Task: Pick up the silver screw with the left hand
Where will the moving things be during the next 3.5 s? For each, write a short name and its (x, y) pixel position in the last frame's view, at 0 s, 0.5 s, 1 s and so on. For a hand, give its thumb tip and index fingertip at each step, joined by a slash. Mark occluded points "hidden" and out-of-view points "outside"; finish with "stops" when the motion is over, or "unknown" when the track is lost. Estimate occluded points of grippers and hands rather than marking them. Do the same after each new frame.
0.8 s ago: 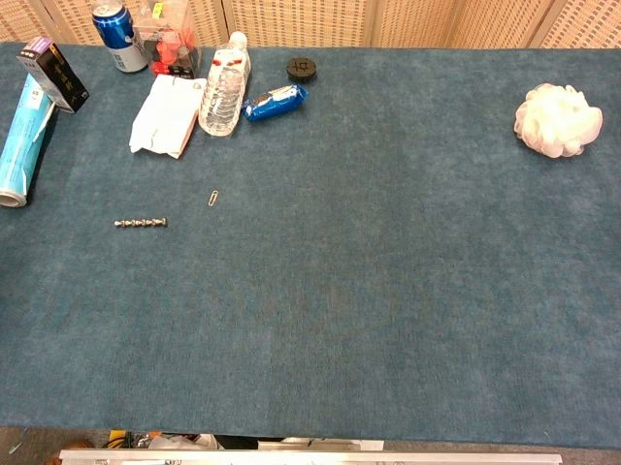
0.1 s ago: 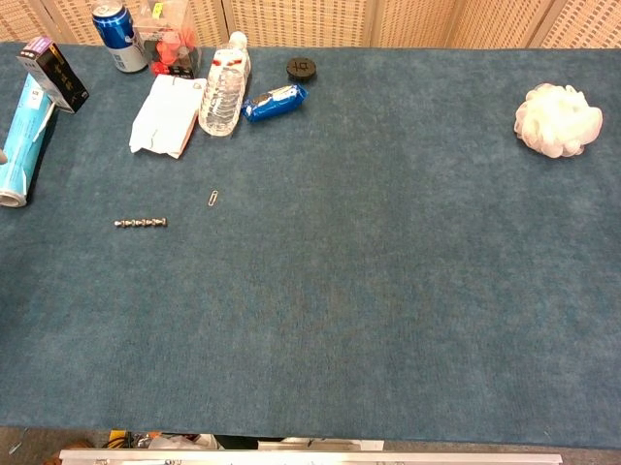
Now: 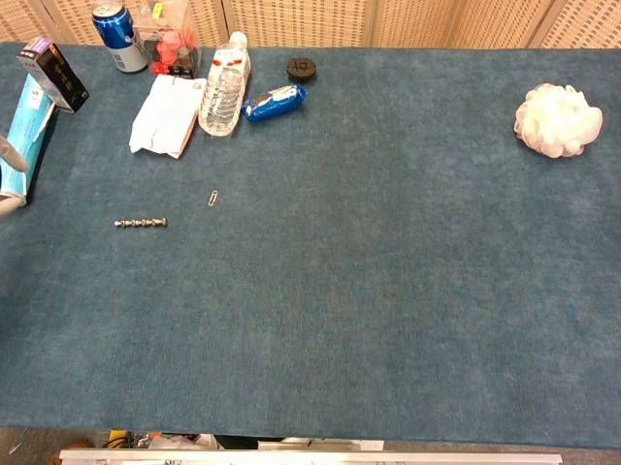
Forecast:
silver screw: (141, 223) (141, 223) (141, 223) (141, 223) (142, 224) (142, 223) (146, 210) (173, 182)
left robot hand: (19, 201)/(23, 169) (95, 223)/(100, 195) (115, 234)/(118, 209) (124, 233)/(125, 213) (126, 229)/(126, 216) (129, 230)/(127, 218) (130, 213)/(128, 201) (158, 184)/(156, 172)

